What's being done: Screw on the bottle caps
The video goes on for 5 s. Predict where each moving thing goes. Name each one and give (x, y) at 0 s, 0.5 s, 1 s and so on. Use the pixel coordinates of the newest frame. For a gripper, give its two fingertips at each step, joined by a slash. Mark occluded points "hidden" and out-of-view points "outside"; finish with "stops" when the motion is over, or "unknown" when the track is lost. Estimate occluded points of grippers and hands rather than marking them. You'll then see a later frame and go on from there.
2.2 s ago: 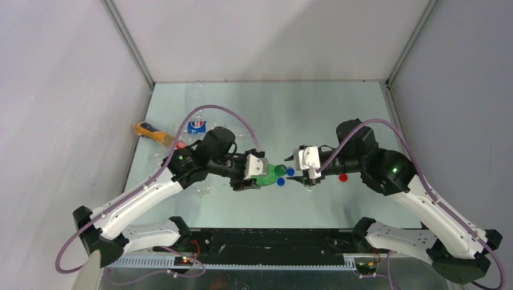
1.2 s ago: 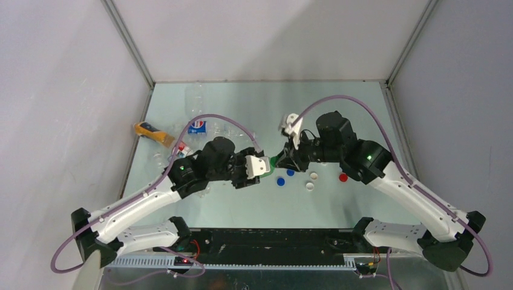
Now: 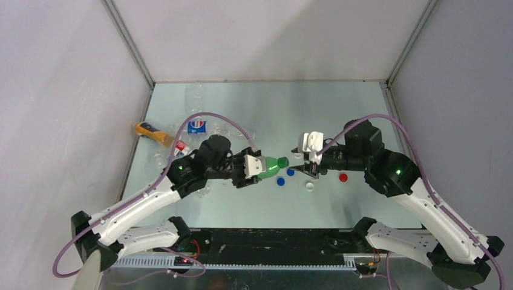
green plastic bottle: (269, 167) (272, 175) (269, 172) (269, 165) (271, 157) (272, 149) (292, 131) (330, 118) stops
robot's left gripper: (260, 163)/(262, 179) (265, 170)/(264, 186) (265, 169)/(264, 185) (259, 157)/(264, 172) (263, 148)/(271, 161) (268, 146)/(277, 159) (252, 140)/(270, 158) (237, 159)/(256, 170) (233, 168)/(251, 176) stops
robot's right gripper: (290, 166)/(292, 151) (290, 177)/(288, 162) (285, 174)/(285, 165) (281, 159)/(285, 155) (280, 143)/(294, 132) (273, 133)/(280, 128) (292, 116)/(299, 113) (334, 102)/(342, 101) (333, 105)/(340, 104) (331, 107)/(343, 105) (333, 104)/(356, 102)

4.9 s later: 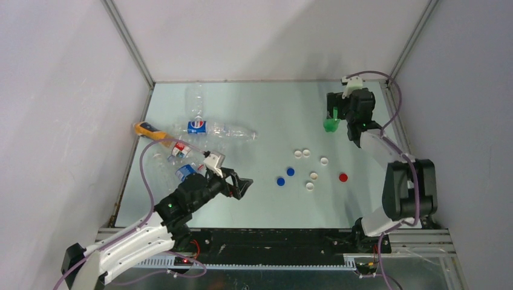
small clear bottle with blue label: (192, 179) (192, 179) (192, 179) (195, 182) (196, 181) (194, 179) (196, 172) (205, 158) (216, 156) (223, 161) (229, 165)
robot's left gripper: (234, 170)/(251, 179) (225, 151)/(246, 157) (186, 172)/(206, 161) (179, 181)/(193, 167) (180, 181)/(193, 169) (184, 174)/(194, 165) (184, 160)/(196, 155) (198, 145)/(209, 151) (212, 154)/(221, 164) (222, 159)/(229, 170) (226, 161)/(232, 172)
robot's right gripper: (331, 106)/(353, 103) (343, 108)/(369, 109) (328, 132)/(349, 130) (321, 143)/(341, 138) (319, 149)/(340, 141) (318, 152)/(338, 143) (302, 170)/(323, 159) (289, 179)/(307, 172) (279, 181)/(294, 176) (278, 180)/(288, 178) (280, 181)/(283, 180)

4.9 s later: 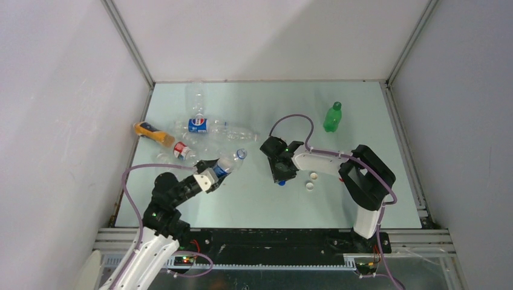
small clear bottle with blue label: (228, 164) (235, 168) (243, 172) (245, 174) (248, 175) (251, 175) (255, 174) (261, 170) (262, 168) (262, 169) (265, 165)
blue bottle cap: (281, 183) (278, 176) (274, 167) (268, 169) (266, 171) (269, 170) (272, 168) (277, 164) (279, 160) (278, 160) (281, 157)
robot's left gripper: (225, 160)/(231, 171) (231, 167)/(236, 178) (240, 167)/(243, 180) (244, 168)/(246, 181) (245, 170)/(248, 182) (249, 172)/(251, 184) (255, 168)/(259, 180) (259, 164)/(264, 175) (261, 162)/(267, 172) stops
robot's right gripper: (278, 181)/(285, 179) (277, 172)/(281, 170) (274, 166)/(276, 160) (266, 170)/(267, 164) (265, 174)/(266, 168) (267, 175)/(267, 168) (272, 168)/(273, 163) (277, 163)/(281, 160) (280, 155)/(285, 155) stops

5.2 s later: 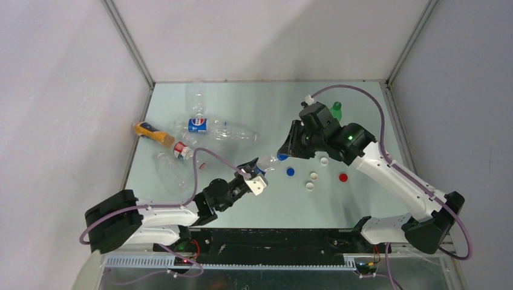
small clear bottle with blue label: (267, 163) (254, 159) (233, 154) (223, 150) (222, 151) (222, 151) (221, 152) (220, 152) (230, 157) (243, 164) (255, 171)
blue bottle cap: (283, 155) (281, 153) hidden hidden hidden (275, 198) (274, 198) (274, 198) hidden (279, 157) (283, 165)
robot's left gripper: (261, 159)/(267, 168) (249, 156)/(257, 164) (224, 158)/(233, 165) (215, 155)/(225, 162) (215, 156)/(224, 163) (213, 156)/(223, 163) (211, 158)/(221, 165) (211, 159)/(220, 165) (216, 159)/(225, 166) (237, 165)/(243, 175) (259, 172)/(262, 183)
robot's right gripper: (280, 153)/(286, 154) (288, 150)/(293, 150) (281, 183)/(285, 179) (273, 197)/(277, 192) (274, 201)/(285, 188) (264, 191)/(281, 193) (270, 188)/(281, 195) (272, 191)/(280, 197) (274, 183)/(280, 186) (281, 152)/(287, 150) (287, 165)/(290, 158)

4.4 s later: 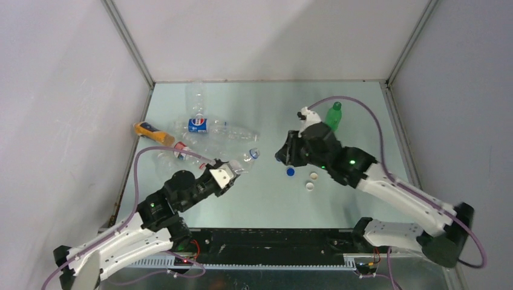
small clear bottle with blue label: (241, 163) (253, 170) (265, 177) (267, 180) (268, 182) (267, 175) (266, 162) (265, 154) (264, 150) (261, 147) (257, 144)
blue bottle cap: (279, 156) (283, 164) (286, 171) (286, 174) (286, 175) (281, 165) (278, 150) (275, 141) (273, 138) (268, 132) (263, 125)
robot's left gripper: (233, 164)/(240, 173) (258, 171)/(261, 182) (262, 176)/(264, 188) (263, 179)/(264, 191) (266, 185)/(267, 196) (269, 175)/(271, 185) (265, 161)/(270, 171) (265, 151)/(272, 158) (261, 152)/(269, 158) (261, 153)/(269, 159) (258, 145)/(265, 151)
robot's right gripper: (277, 155)/(283, 154) (288, 162)/(291, 156) (287, 172)/(288, 165) (285, 178)/(286, 170) (286, 183)/(286, 175) (279, 168)/(280, 160) (276, 153)/(280, 147) (274, 135)/(280, 135) (272, 134)/(279, 135) (272, 134)/(278, 135) (268, 144)/(286, 141)

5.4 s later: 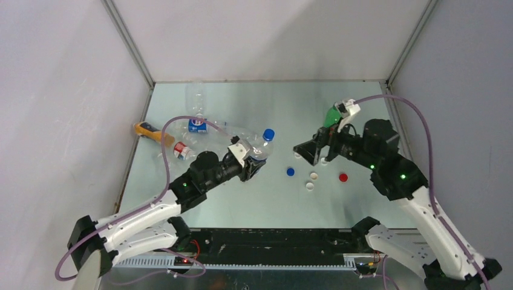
small clear bottle with blue label: (259, 150) (260, 157) (260, 163) (260, 165) (260, 166) (260, 169) (262, 172) stops
blue bottle cap: (269, 135) (272, 145) (276, 155) (275, 156) (275, 157) (276, 160) (281, 165) (285, 167) stops
robot's left gripper: (259, 153)/(265, 160) (258, 160)/(262, 170) (256, 165)/(259, 174) (257, 164)/(260, 174) (258, 166)/(260, 175) (256, 171)/(257, 181) (260, 173)/(260, 183) (263, 180)/(262, 190) (265, 177)/(264, 187) (266, 173)/(265, 183) (266, 172)/(266, 182)
robot's right gripper: (294, 146)/(312, 136) (288, 155)/(303, 142) (277, 154)/(291, 143) (275, 154)/(285, 148) (277, 155)/(280, 152) (277, 160)/(278, 154) (283, 167)/(283, 159) (283, 170)/(281, 163) (288, 165)/(287, 158) stops

